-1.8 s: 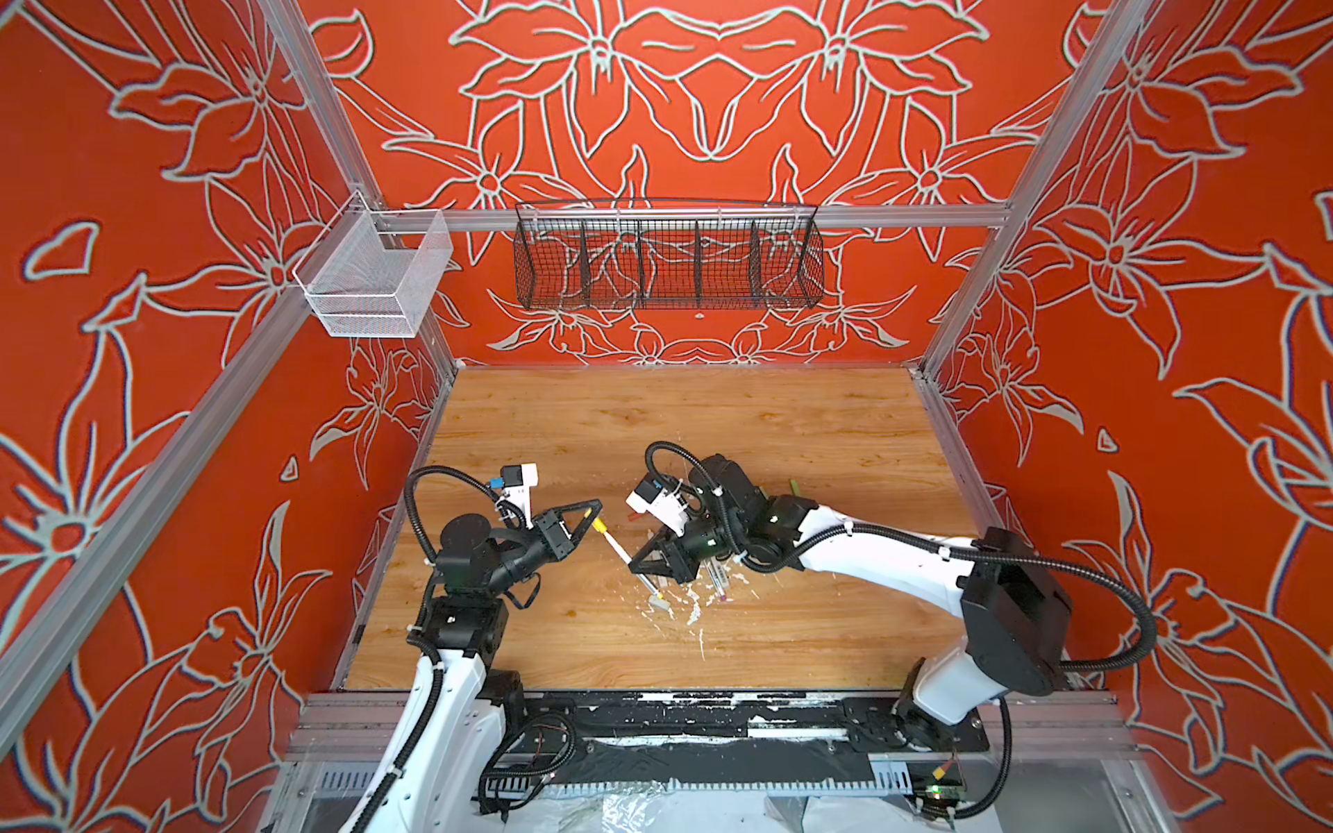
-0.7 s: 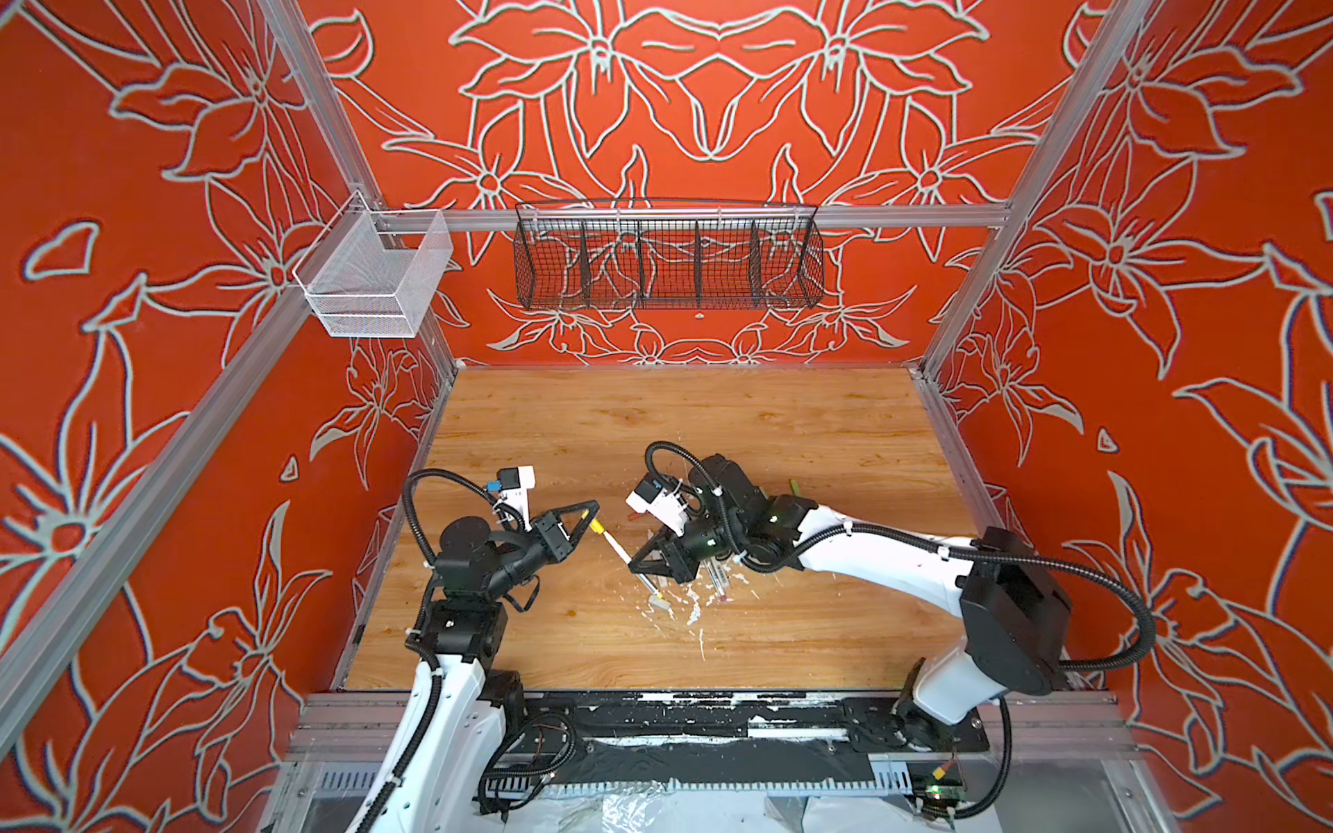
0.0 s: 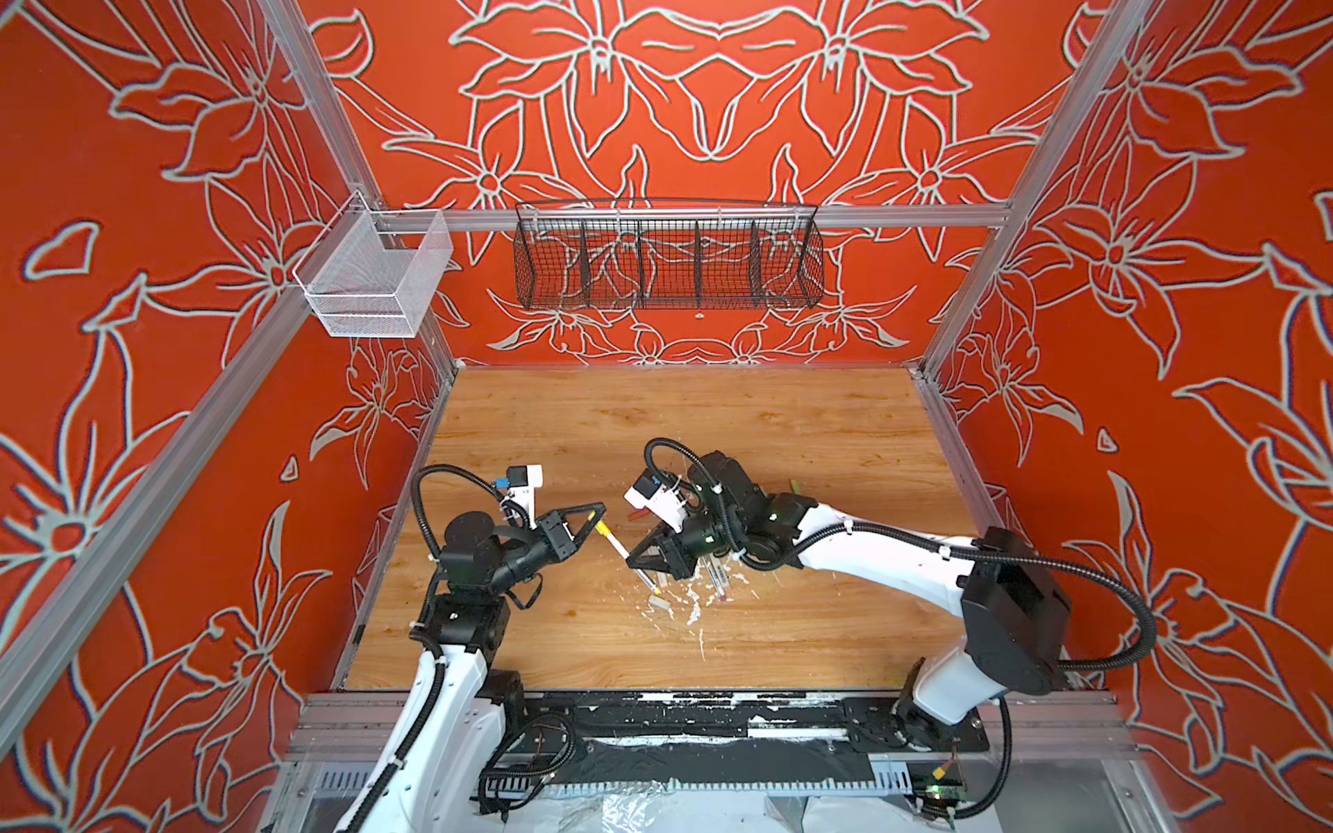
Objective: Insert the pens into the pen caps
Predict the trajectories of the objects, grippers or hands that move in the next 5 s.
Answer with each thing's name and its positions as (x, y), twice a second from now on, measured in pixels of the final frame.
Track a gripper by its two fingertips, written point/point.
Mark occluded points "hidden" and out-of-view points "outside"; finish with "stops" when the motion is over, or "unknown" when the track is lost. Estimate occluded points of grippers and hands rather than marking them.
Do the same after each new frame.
yellow pen cap: (598, 523) (598, 512) (598, 505) (598, 501) (598, 499) (598, 504) (599, 503) (595, 498) (589, 487) (600, 506) (666, 497)
white pen with yellow tip: (625, 554) (622, 546) (621, 540) (622, 536) (622, 534) (621, 537) (622, 536) (619, 531) (614, 519) (625, 537) (687, 529)
robot's left gripper: (600, 509)/(602, 509) (609, 511)/(611, 510) (613, 517)/(616, 516) (612, 516)/(613, 515) (599, 516)/(617, 513) (589, 507)/(599, 505) (594, 506)/(595, 506) (588, 500)/(589, 500) (588, 493)/(589, 492) (595, 511)/(597, 510) (571, 515)/(601, 505)
robot's right gripper: (629, 561)/(631, 559) (627, 556)/(628, 554) (618, 539)/(620, 536) (610, 542)/(613, 537) (611, 539)/(613, 536) (612, 548)/(614, 545) (613, 547)/(614, 544) (606, 538)/(608, 534) (603, 527)/(605, 524) (616, 547)/(618, 543) (670, 540)/(673, 538)

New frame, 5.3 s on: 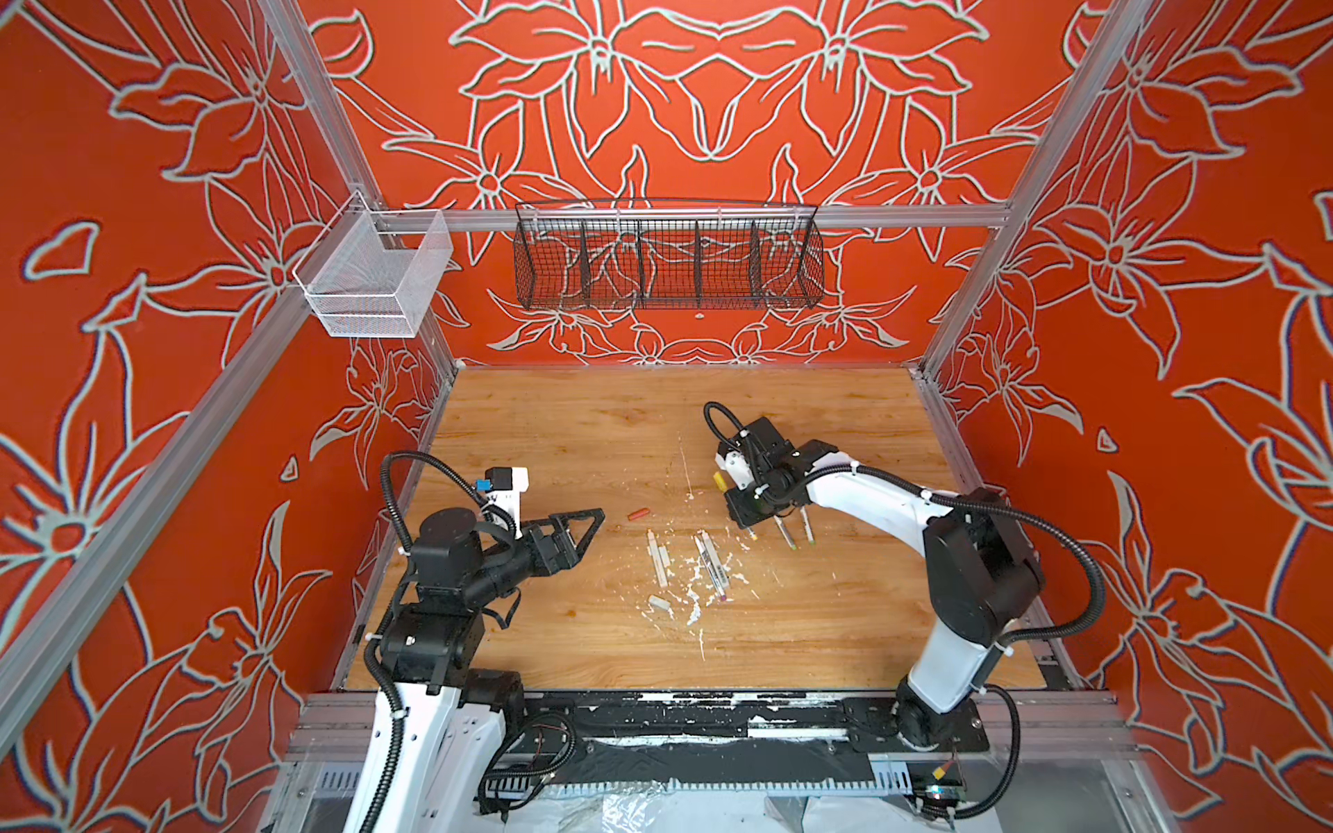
white pen with yellow tip: (739, 514) (781, 514) (788, 514) (787, 514) (787, 514) (787, 514) (787, 514) hidden hidden hidden hidden
red pen cap: (639, 512) (639, 512) (639, 512) (639, 512) (638, 512) (636, 512) (629, 510) (623, 508) (611, 503) (608, 510) (618, 523)
robot's left gripper: (567, 520)/(600, 514) (569, 525)/(602, 520) (568, 527)/(602, 519) (557, 533)/(594, 516) (551, 536)/(588, 517) (550, 537)/(587, 517) (548, 536)/(586, 516) (539, 536)/(579, 515) (523, 538)/(564, 517) stops
robot's right gripper: (732, 516)/(736, 514) (788, 505)/(792, 503) (785, 509)/(803, 502) (723, 539)/(744, 524) (661, 524)/(680, 509) (654, 517)/(663, 511) (630, 511)/(637, 505) (623, 513)/(640, 505) (603, 505)/(624, 502) (603, 515)/(613, 512) (618, 528)/(622, 526)

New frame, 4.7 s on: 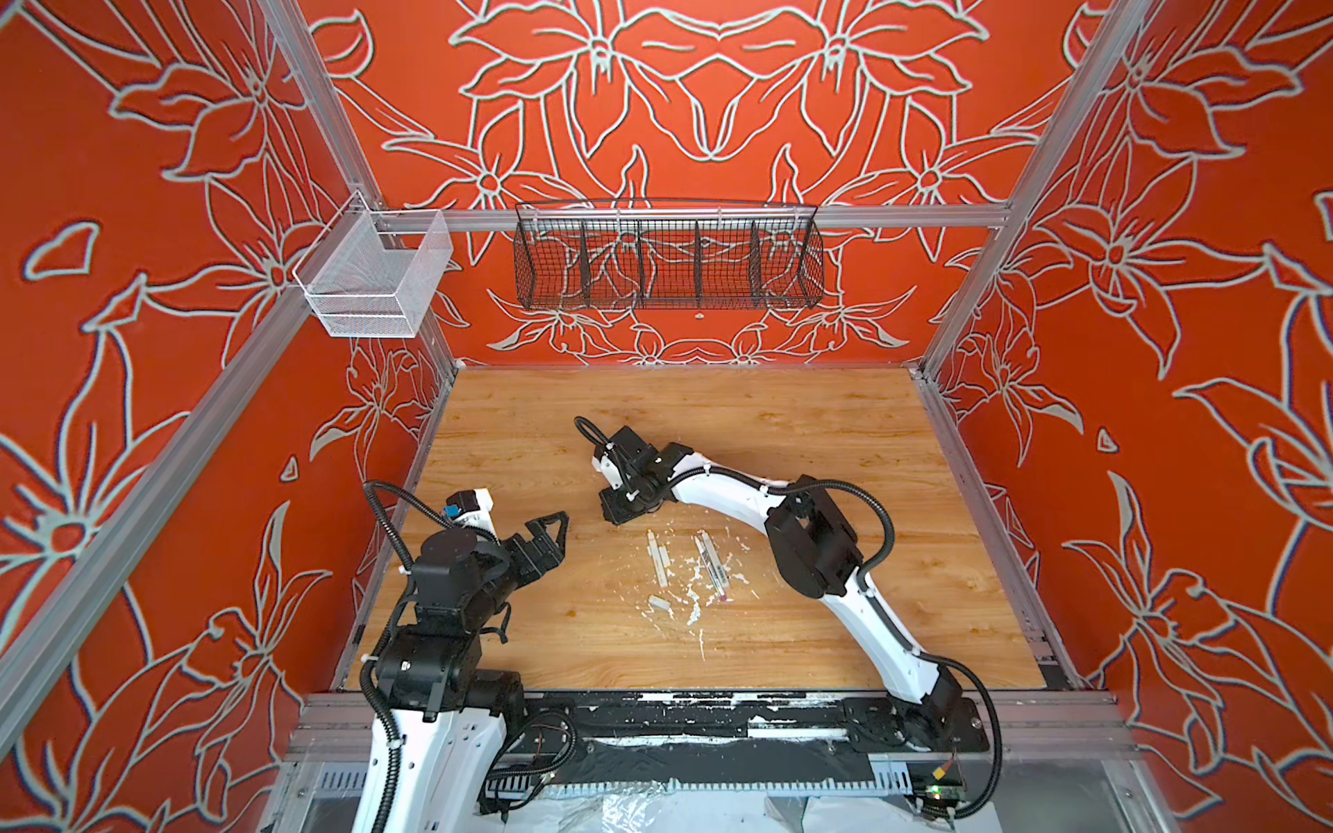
red pen cap: (608, 514) (625, 529) (596, 514) (589, 525) (582, 532) (575, 537) (560, 538) (560, 540) (560, 541) (563, 541) (578, 538)
robot's left gripper: (522, 538)/(564, 516) (540, 550)/(578, 527) (560, 539)/(594, 521) (571, 528)/(592, 520) (587, 520)/(590, 520) (576, 523)/(580, 522) (568, 524)/(572, 524) (568, 525)/(572, 525) (568, 525)/(572, 525) (569, 525)/(572, 525) (585, 525)/(589, 525)
robot's right gripper: (606, 518)/(613, 515) (625, 535)/(628, 534) (601, 523)/(603, 521) (595, 541)/(596, 539) (591, 538)/(591, 536) (628, 542)/(649, 526) (692, 560)/(711, 548) (700, 567)/(713, 558) (702, 568)/(711, 561) (699, 571)/(709, 564) (690, 569)/(694, 566)

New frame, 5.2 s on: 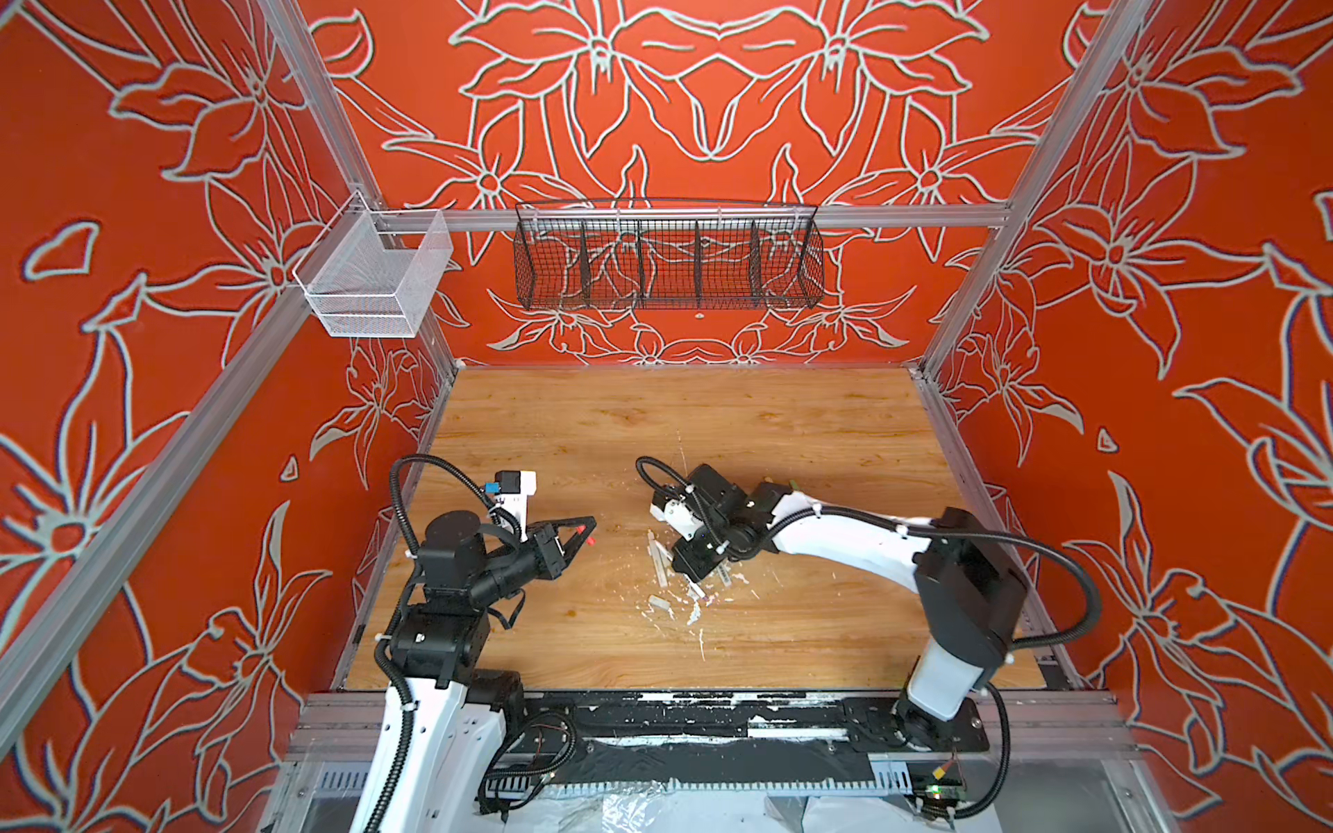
red pen cap: (585, 535) (587, 525) (590, 525) (591, 525) (591, 526) (594, 529) (594, 525) (588, 511) stops
white pen with red tip: (681, 571) (642, 583) (633, 577) (629, 572) (628, 567) (626, 563) (622, 556) (615, 542) stops
robot's right gripper: (675, 568)/(678, 565) (638, 583)/(639, 580) (627, 577)/(628, 574) (626, 572)/(628, 568) (625, 567)/(626, 563) (625, 564)/(626, 560) (622, 559)/(623, 555) (611, 542)/(613, 539) stops

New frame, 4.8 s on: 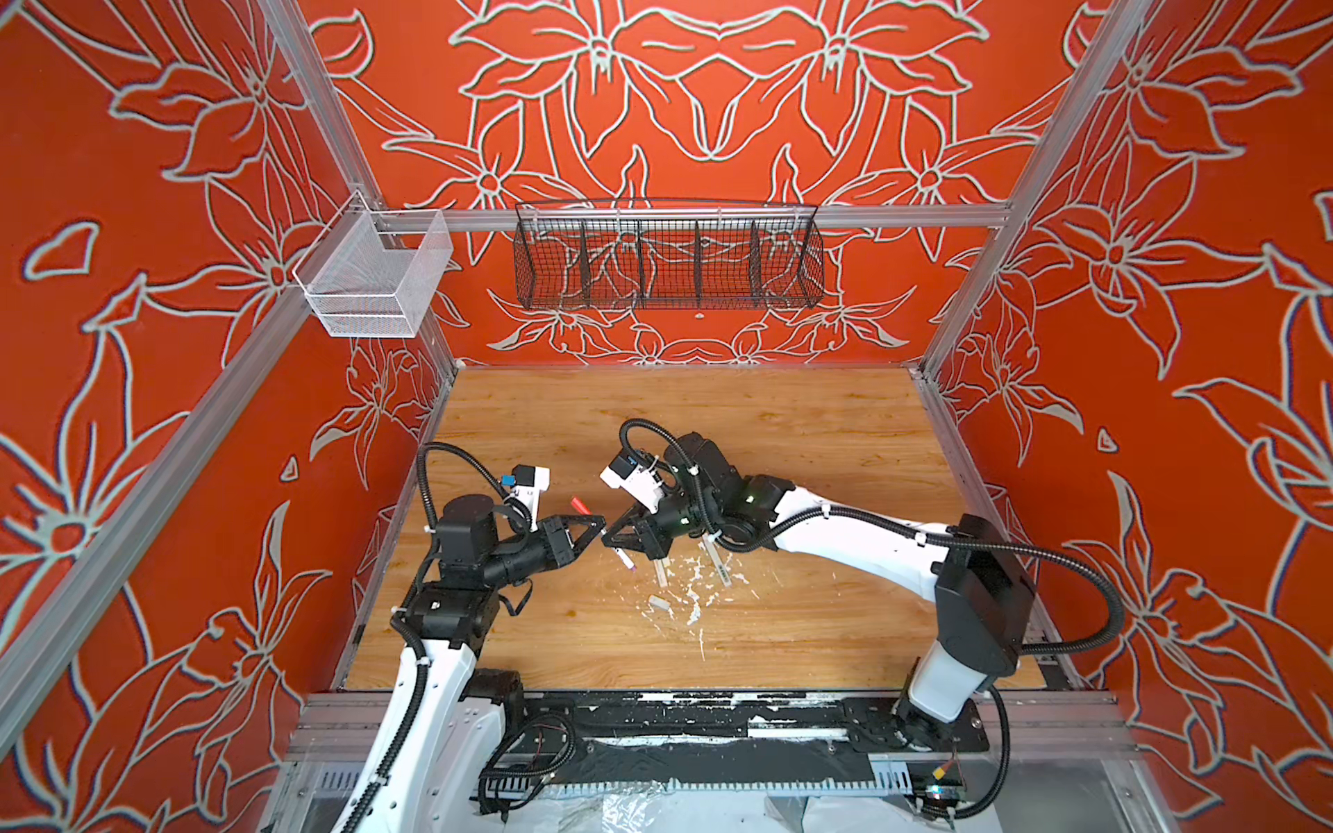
red pen cap: (581, 508) (584, 510) (591, 521) (589, 522) (587, 512) (581, 499) (622, 511) (707, 496) hidden hidden hidden
white pen with red tip: (608, 539) (611, 539) (617, 548) (616, 549) (611, 539) (602, 524) (641, 537) (722, 524) (764, 519) (781, 514) (781, 514)
robot's left gripper: (597, 524)/(603, 522) (573, 521)/(593, 514) (570, 514)/(583, 510) (581, 511)/(585, 510) (581, 502)/(583, 502) (571, 480)/(573, 479) (568, 516)/(594, 508) stops
robot's right gripper: (605, 539)/(607, 536) (608, 543)/(610, 541) (611, 550)/(612, 547) (610, 551)/(611, 547) (606, 539)/(608, 536) (591, 514)/(593, 511) (630, 547)/(632, 544) (717, 521)/(720, 520) (762, 522)/(766, 520) (782, 515)/(786, 514) (755, 518)/(791, 504)

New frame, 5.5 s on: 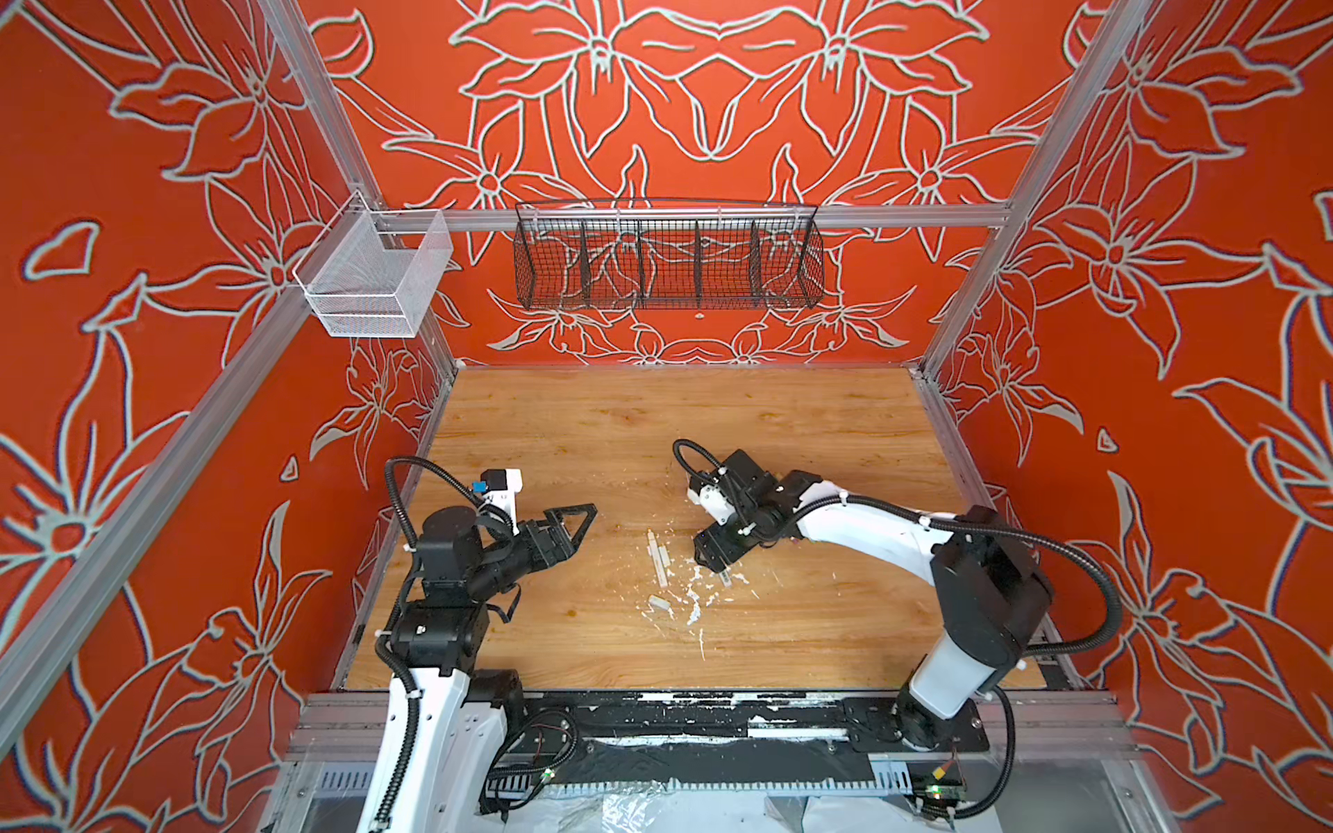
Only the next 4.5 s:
white pen cap: (660, 604) (660, 604) hidden hidden (648, 550) (640, 541) (633, 539) (627, 540) (618, 541) (614, 539)
robot's left gripper: (561, 521)/(592, 509) (556, 520)/(589, 508) (545, 523)/(580, 509) (544, 524)/(580, 510) (562, 522)/(588, 511) (606, 529)/(618, 525) (620, 536)/(627, 534) (625, 537)/(626, 537) (606, 534)/(608, 533) (610, 533)/(612, 533)
robot's right gripper: (699, 559)/(729, 536) (665, 603)/(678, 584) (657, 615)/(666, 600) (661, 602)/(664, 596) (649, 555)/(653, 549) (640, 549)/(644, 542) (631, 546)/(635, 540) (631, 549)/(635, 543) (657, 543)/(678, 519) (705, 569)/(730, 553)

